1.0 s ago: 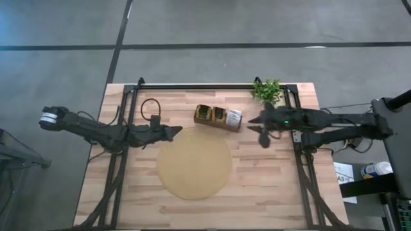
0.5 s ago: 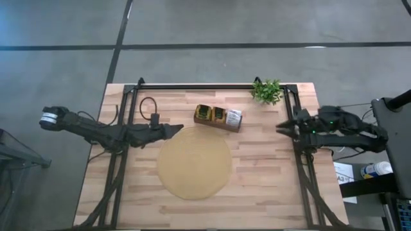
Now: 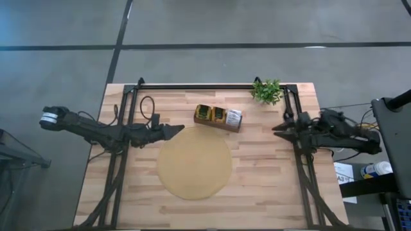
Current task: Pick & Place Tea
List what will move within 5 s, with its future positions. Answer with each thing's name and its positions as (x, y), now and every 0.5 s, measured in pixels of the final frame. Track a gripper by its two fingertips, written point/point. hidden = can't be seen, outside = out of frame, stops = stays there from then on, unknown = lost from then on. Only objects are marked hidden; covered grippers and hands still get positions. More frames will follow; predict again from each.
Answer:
robot's left gripper: (184, 125)/(185, 125) (185, 128)/(185, 129) (185, 129)/(185, 129) (182, 133)/(183, 133) (167, 124)/(168, 125) (164, 130)/(164, 133) (162, 123)/(163, 126) (163, 128)/(164, 131) stops
robot's right gripper: (274, 134)/(273, 130) (260, 142)/(259, 140) (256, 146)/(256, 144) (256, 146)/(256, 144) (256, 146)/(256, 144) (256, 146)/(256, 144) (256, 146)/(256, 144) (256, 146)/(256, 144) (256, 146)/(256, 144) (256, 145)/(256, 143) (263, 147)/(262, 144)

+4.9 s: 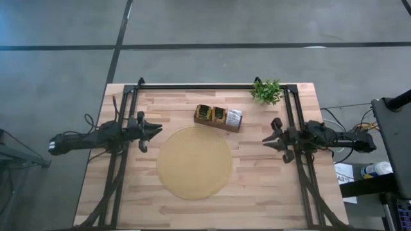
robot's right gripper: (263, 144)/(262, 141) (265, 152)/(263, 149) stops

